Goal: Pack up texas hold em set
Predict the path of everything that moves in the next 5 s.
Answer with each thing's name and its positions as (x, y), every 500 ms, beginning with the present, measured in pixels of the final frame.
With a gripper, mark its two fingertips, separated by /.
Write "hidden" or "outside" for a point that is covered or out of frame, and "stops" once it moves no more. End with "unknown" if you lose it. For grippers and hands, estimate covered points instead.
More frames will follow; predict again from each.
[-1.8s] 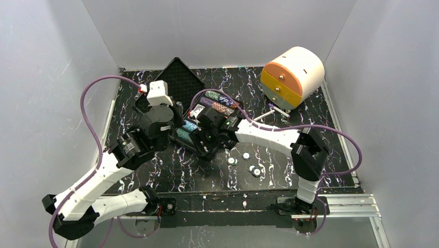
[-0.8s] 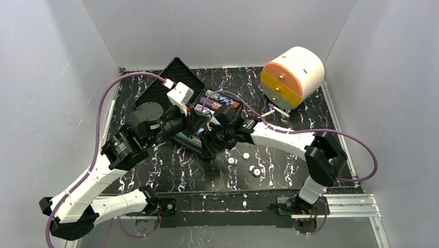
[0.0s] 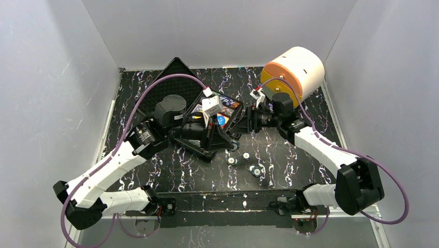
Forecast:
robot's left gripper: (234, 144)/(234, 146) (230, 130)/(232, 132) (222, 135)/(224, 136) (218, 136)/(220, 137) (214, 134)/(216, 135) (214, 134)/(216, 135) (220, 141)/(222, 142) (222, 152)/(225, 153) (219, 152)/(224, 156) (212, 131)/(223, 136) (177, 115)/(195, 115)
robot's right gripper: (230, 130)/(236, 129) (237, 123)/(246, 124) (244, 124)/(254, 128) (245, 125)/(256, 129) (245, 125)/(256, 129) (245, 127)/(256, 130) (247, 129)/(258, 133) (248, 130)/(259, 134) (248, 130)/(259, 134) (237, 123)/(248, 126) (199, 142)/(212, 136)

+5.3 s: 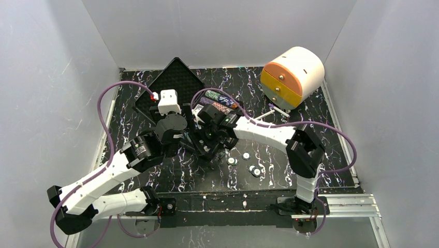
robot's left gripper: (170, 114)/(189, 112) (168, 113)/(188, 112) (165, 112)/(187, 111) (161, 109)/(182, 106) (160, 107)/(182, 104) (160, 104)/(183, 101) (160, 103)/(183, 100) (159, 109)/(181, 106) (151, 103)/(175, 100) (141, 102)/(166, 99) (142, 103)/(167, 99)
robot's right gripper: (197, 154)/(209, 145) (197, 157)/(209, 146) (197, 158)/(210, 146) (196, 158)/(207, 147) (195, 156)/(206, 146) (200, 159)/(205, 145) (207, 164)/(209, 147) (203, 158)/(208, 145) (188, 133)/(202, 129) (193, 154)/(210, 148) (195, 151)/(208, 146)

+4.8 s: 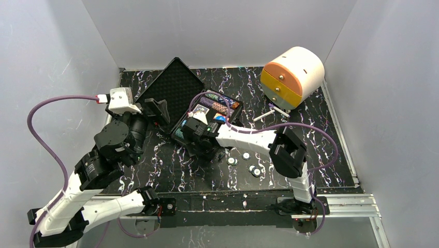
robot's left gripper: (141, 103)/(166, 100) (142, 103)/(167, 100) (141, 103)/(166, 100) (145, 103)/(171, 101) (157, 107)/(181, 106) (185, 131)/(206, 136) (186, 141)/(204, 143) (155, 119)/(177, 115) (154, 116)/(178, 113) (152, 117)/(176, 113) (150, 117)/(174, 113)
robot's right gripper: (194, 152)/(212, 146) (192, 153)/(209, 146) (192, 152)/(209, 146) (192, 156)/(208, 148) (191, 155)/(204, 149) (231, 135)/(245, 137) (210, 139)/(222, 140) (191, 138)/(201, 133) (194, 144)/(198, 139) stops

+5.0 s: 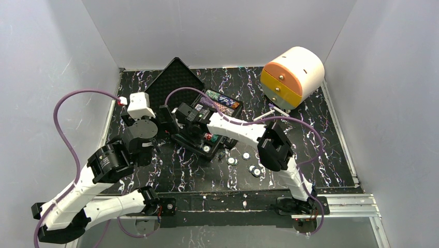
stack of green poker chips: hidden (196, 143) hidden hidden (196, 143) (196, 143) hidden hidden (195, 163) stops
robot's left gripper: (150, 117)/(174, 113) (149, 117)/(173, 113) (147, 117)/(171, 112) (146, 117)/(170, 112) (146, 116)/(170, 112) (147, 115)/(171, 111) (146, 112)/(170, 108) (147, 112)/(172, 108) (158, 110)/(184, 108) (196, 138)/(214, 141) (199, 145)/(218, 147)
robot's right gripper: (193, 144)/(197, 138) (190, 144)/(193, 140) (193, 145)/(199, 139) (196, 145)/(201, 140) (196, 145)/(201, 139) (193, 147)/(197, 142) (193, 166)/(197, 160) (194, 168)/(200, 159) (195, 149)/(205, 140) (234, 134)/(246, 136) (234, 134)/(244, 137)

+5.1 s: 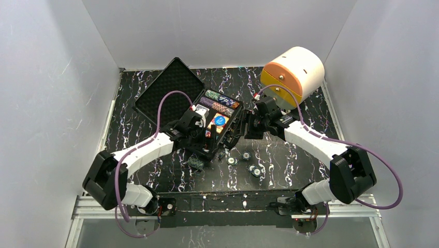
robot's left gripper: (199, 145)/(217, 147) (202, 146)/(219, 148) (205, 147)/(219, 149) (209, 146)/(223, 148) (210, 150)/(225, 153) (202, 141)/(219, 144) (163, 105)/(188, 106) (134, 80)/(164, 79) (140, 84)/(169, 84) (142, 76)/(170, 76) (142, 74)/(170, 74)
robot's right gripper: (234, 134)/(244, 137) (232, 134)/(243, 137) (232, 134)/(242, 136) (232, 134)/(242, 137) (232, 136)/(242, 138) (233, 136)/(243, 138) (200, 141)/(211, 135) (188, 165)/(195, 154) (194, 169)/(198, 160) (185, 163)/(189, 156) (192, 139)/(197, 133)

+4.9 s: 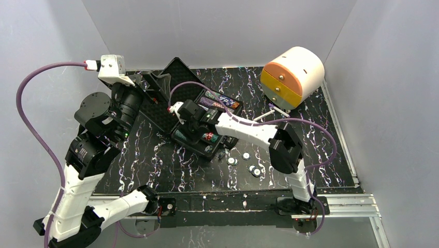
robot's left gripper: (142, 74)/(170, 74) (143, 75)/(171, 74) (144, 75)/(172, 74) (145, 76)/(173, 75) (145, 76)/(173, 76) (146, 77)/(174, 76) (147, 77)/(175, 76) (164, 103)/(188, 104) (197, 138)/(211, 141) (215, 155)/(226, 161) (218, 153)/(229, 159)
robot's right gripper: (189, 141)/(194, 135) (193, 142)/(198, 136) (195, 147)/(199, 141) (195, 147)/(200, 141) (193, 146)/(198, 139) (190, 147)/(198, 138) (192, 126)/(205, 116) (227, 133)/(243, 136) (237, 142)/(247, 148) (259, 148)/(269, 157) (259, 148)/(268, 156)

